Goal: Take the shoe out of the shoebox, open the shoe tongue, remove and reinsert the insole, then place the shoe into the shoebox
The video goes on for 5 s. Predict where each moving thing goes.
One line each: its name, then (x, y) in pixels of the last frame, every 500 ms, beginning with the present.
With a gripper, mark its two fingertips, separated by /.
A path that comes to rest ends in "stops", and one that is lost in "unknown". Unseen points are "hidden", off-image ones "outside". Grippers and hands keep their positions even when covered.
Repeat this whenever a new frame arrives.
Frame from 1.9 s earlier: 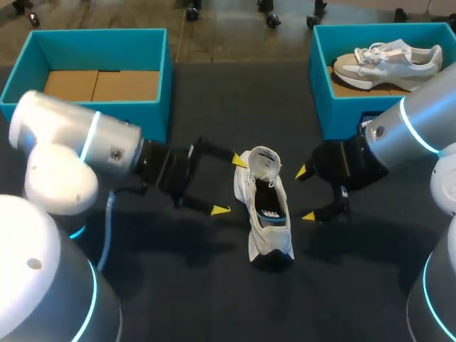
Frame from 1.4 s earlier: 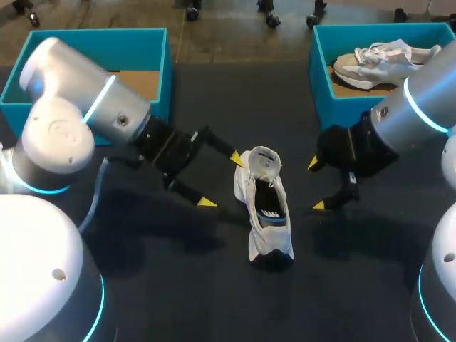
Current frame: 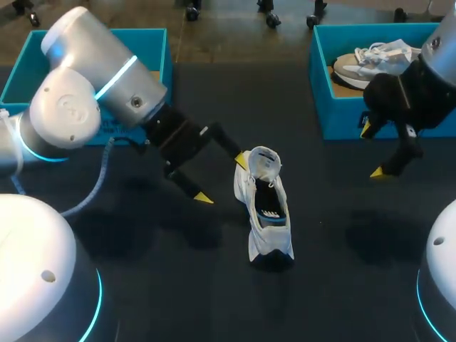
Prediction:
robot's left gripper: (244, 170)/(214, 200) (245, 165)/(208, 187) (260, 168)/(242, 176) (258, 185)/(258, 185) (263, 200)/(262, 201) (266, 213)/(265, 213) (270, 218)/(269, 218) (271, 220)/(271, 220) (269, 236)/(269, 236) (271, 236)/(270, 236) (271, 228)/(270, 228)

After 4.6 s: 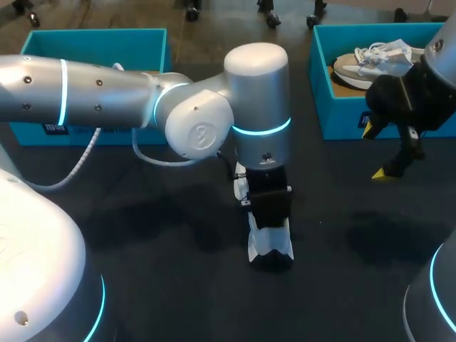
robot's left gripper: (270, 237)/(269, 238) (270, 222)/(269, 222) (268, 198)/(264, 198) (276, 189)/(243, 189) (278, 191)/(240, 192) (278, 168)/(241, 173) (272, 146)/(250, 150) (270, 160)/(254, 162) (268, 179)/(252, 180) (264, 170)/(254, 171) (262, 184)/(258, 185)

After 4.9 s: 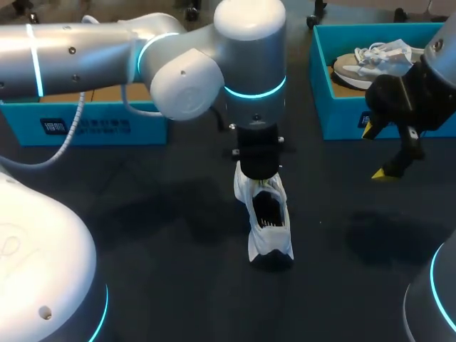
robot's left gripper: (261, 181)/(259, 181) (264, 189)/(255, 189) (267, 194)/(257, 195) (271, 198)/(256, 202) (270, 176)/(233, 191) (261, 175)/(223, 194) (262, 175)/(237, 205) (262, 189)/(256, 225) (260, 210)/(272, 246) (268, 215)/(276, 252) (270, 229)/(277, 266)

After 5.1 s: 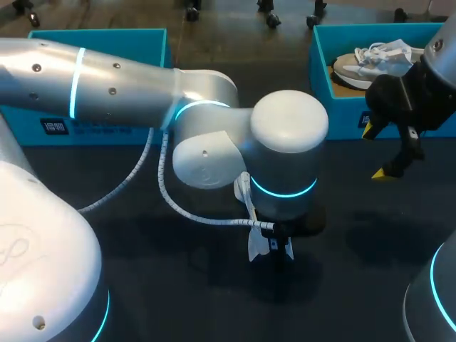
white sneaker with black logo: (265, 208) (260, 206) (254, 204) (259, 172) (263, 140) (263, 128) (231, 124) (182, 100) (141, 88) (105, 75) (70, 62)
robot's left gripper: (271, 231)/(277, 268) (271, 247)/(274, 264) (270, 252)/(271, 257) (267, 223)/(267, 228) (263, 195)/(262, 201) (262, 182)/(261, 188) (218, 177)/(215, 183) (176, 149)/(174, 154) (125, 136)/(122, 141) (84, 126)/(82, 131) (55, 112)/(52, 117)

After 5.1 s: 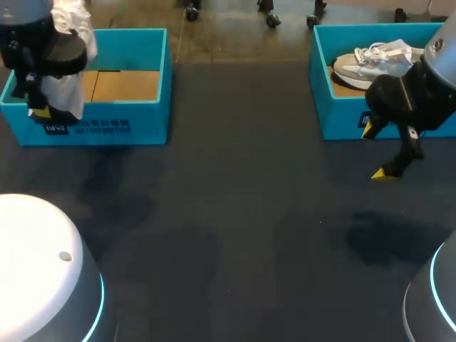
white sneaker with black logo: (63, 60) (60, 61) (55, 57) (39, 38) (29, 24) (31, 23) (34, 23) (47, 27) (50, 31) (57, 47) (62, 57)
robot's left gripper: (47, 111)/(45, 116) (46, 110)/(44, 115) (34, 103)/(32, 108) (20, 81)/(18, 85) (9, 63)/(7, 67) (13, 67)/(10, 70) (16, 63)/(13, 67) (8, 56)/(2, 59) outside outside outside

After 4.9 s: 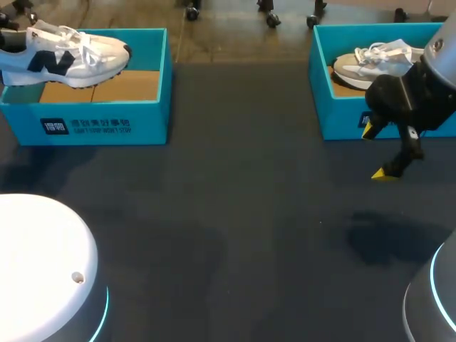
white sneaker with black logo: (61, 57) (67, 56) (77, 60) (84, 75) (86, 85) (89, 98) (90, 107) stops
robot's left gripper: outside (7, 55)/(1, 54) (19, 59)/(13, 58) (29, 71)/(23, 69) (31, 82)/(26, 81) (35, 97)/(29, 96) (37, 110)/(31, 109) (43, 113)/(31, 109) (53, 102)/(21, 92) (44, 84)/(11, 76) (32, 68)/(0, 60)
robot's right gripper: (377, 178)/(368, 142) (377, 178)/(368, 142) (377, 178)/(368, 142) (377, 178)/(368, 142) (377, 178)/(368, 142) (377, 178)/(368, 142) (377, 178)/(368, 142) (377, 178)/(368, 142) (377, 178)/(368, 142) (379, 174)/(374, 138) (388, 136)/(395, 105)

